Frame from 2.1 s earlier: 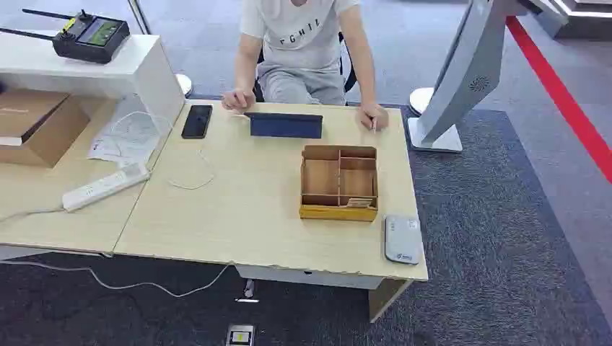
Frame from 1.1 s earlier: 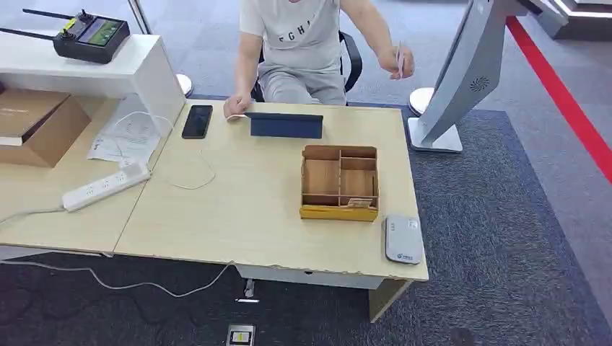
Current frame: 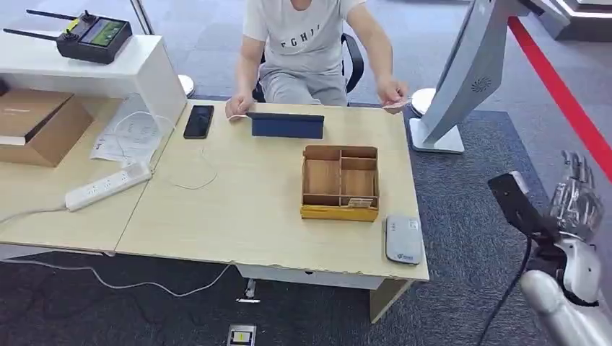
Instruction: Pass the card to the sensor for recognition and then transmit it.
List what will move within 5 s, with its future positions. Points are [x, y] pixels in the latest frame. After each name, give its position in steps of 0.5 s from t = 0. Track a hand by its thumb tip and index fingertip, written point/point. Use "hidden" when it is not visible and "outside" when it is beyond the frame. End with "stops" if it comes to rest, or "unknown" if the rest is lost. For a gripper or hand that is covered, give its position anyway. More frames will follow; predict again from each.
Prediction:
white card: [396, 104] [422, 111] [442, 129] [450, 153] [453, 156] [454, 162] [453, 174] [436, 186] [442, 199] [435, 213] [432, 221]
human hand on the left: [243, 111]/[236, 118] [242, 111]/[236, 118] [242, 111]/[235, 118] [242, 111]/[235, 118] [242, 111]/[235, 118] [244, 108]/[238, 115] [248, 103]/[242, 110] [336, 44]/[341, 53] [335, 47]/[339, 59] stops
human hand on the right: [395, 100]/[404, 98] [416, 108]/[427, 107] [433, 123]/[445, 124] [443, 142]/[454, 146] [448, 146]/[459, 150] [422, 139]/[432, 143] [375, 128]/[382, 134] [353, 127]/[361, 131] stops
five-fingered robot hand: [544, 199]/[565, 152] [500, 170]/[522, 119] [469, 155]/[490, 104] [459, 162]/[479, 116] [456, 162]/[470, 135] [451, 166]/[460, 154] [447, 176]/[456, 162] [428, 187]/[437, 175] [434, 200]/[443, 189] [429, 215]/[436, 204] [426, 223]/[433, 212]

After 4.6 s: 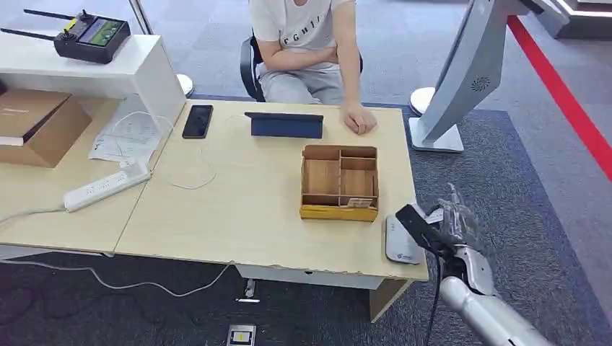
white card: [434, 216] [432, 223] [429, 229] [425, 214] [410, 163] [385, 128] [369, 127] [365, 124] [364, 115] [356, 115] [348, 124]
human hand on the left: [335, 49]/[339, 60] [335, 49]/[339, 61] [335, 50]/[339, 62] [335, 51]/[339, 62] [327, 51]/[330, 60] [285, 71]/[282, 78] [239, 100]/[234, 109] stops
human hand on the right: [353, 127]/[361, 131] [353, 127]/[361, 131] [353, 127]/[361, 131] [353, 127]/[361, 131] [352, 125]/[361, 130] [349, 114]/[359, 125] [350, 109]/[361, 119] [356, 120]/[368, 116] [358, 114]/[367, 113] [352, 109]/[360, 118] [341, 118]/[350, 132]
five-fingered robot hand: [427, 218]/[435, 207] [425, 224]/[432, 214] [423, 230]/[429, 220] [419, 215]/[424, 204] [404, 164]/[407, 151] [379, 131]/[381, 117] [365, 132]/[366, 118] [360, 139]/[363, 120] [360, 147]/[368, 109] [369, 166]/[378, 113] [370, 194]/[382, 137]

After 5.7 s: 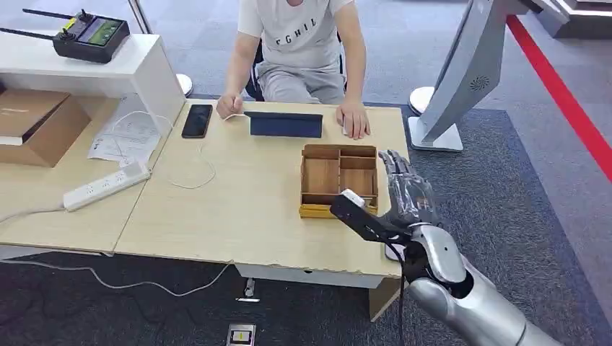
five-fingered robot hand: [363, 211]/[382, 153] [359, 216]/[377, 159] [354, 222]/[373, 164] [351, 220]/[370, 164] [350, 210]/[369, 158] [348, 213]/[366, 162] [346, 218]/[362, 167] [347, 220]/[362, 171] [349, 222]/[362, 176] [351, 220]/[362, 189] [354, 214]/[361, 199]

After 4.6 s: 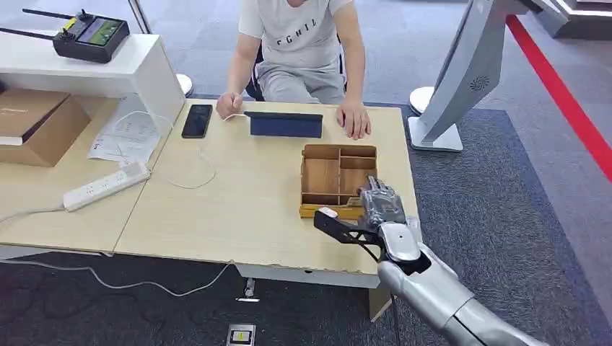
tan printed card: [360, 204] [359, 208] [360, 208] [360, 206] [359, 204] [357, 198] [357, 189] [361, 172] [365, 156] hidden hidden
human hand on the right: [339, 122]/[349, 135] [339, 122]/[349, 135] [339, 122]/[349, 135] [339, 122]/[349, 135] [339, 122]/[349, 135] [339, 122]/[349, 135] [339, 122]/[349, 135] [339, 122]/[349, 135] [342, 120]/[351, 131] [347, 114]/[357, 122] [352, 108]/[363, 113]
five-fingered robot hand: [352, 219]/[361, 192] [355, 213]/[361, 201] [356, 213]/[361, 201] [356, 211]/[361, 199] [355, 208]/[361, 196] [355, 202]/[359, 190] [356, 191]/[358, 179] [361, 174]/[362, 162] [365, 154]/[365, 140] [364, 141]/[365, 126] [363, 128]/[365, 111]

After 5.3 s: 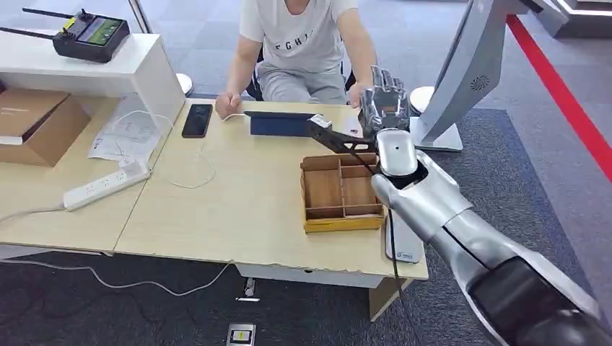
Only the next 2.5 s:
tan printed card: hidden hidden hidden [363, 115] [355, 129] [353, 131]
human hand on the right: [355, 104]/[366, 107] [358, 104]/[368, 108] [362, 103]/[369, 109] [360, 111]/[365, 117] [351, 123]/[357, 130] [349, 124]/[355, 131]
five-fingered robot hand: [362, 120]/[365, 102] [369, 121]/[383, 91] [375, 121]/[401, 79] [433, 149]/[466, 103] [515, 191]/[549, 148] outside

